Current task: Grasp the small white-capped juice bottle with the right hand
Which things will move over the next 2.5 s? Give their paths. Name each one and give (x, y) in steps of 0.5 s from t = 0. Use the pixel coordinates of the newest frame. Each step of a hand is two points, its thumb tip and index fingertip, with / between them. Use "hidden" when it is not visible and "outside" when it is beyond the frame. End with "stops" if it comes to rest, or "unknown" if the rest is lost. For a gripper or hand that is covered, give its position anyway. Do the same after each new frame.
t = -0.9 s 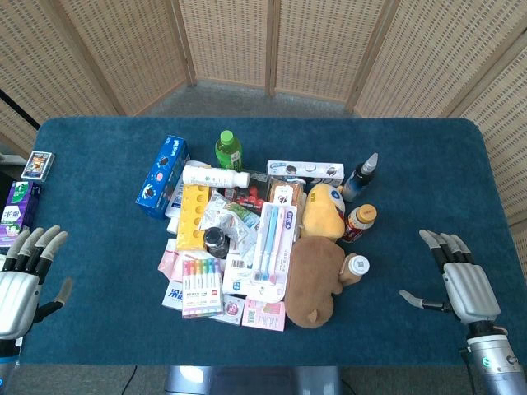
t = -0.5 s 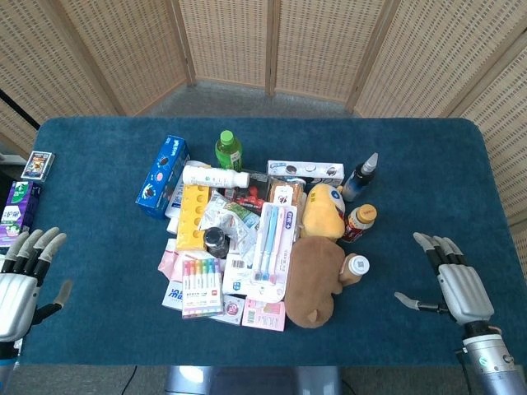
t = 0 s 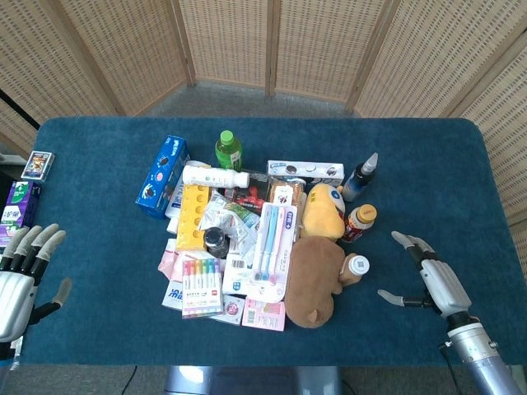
small white-capped juice bottle: (353, 270) (353, 270) (354, 269) (362, 265) (383, 255) (389, 243)
left robot hand: (68, 279)/(64, 232) (63, 281)/(58, 234) (52, 284)/(45, 236) (45, 286)/(35, 238) (55, 286)/(46, 238) (55, 290)/(47, 244)
right robot hand: (379, 291)/(393, 233) (361, 290)/(371, 234) (349, 286)/(355, 237) (357, 276)/(361, 246) (378, 268)/(384, 235) (383, 261)/(390, 220)

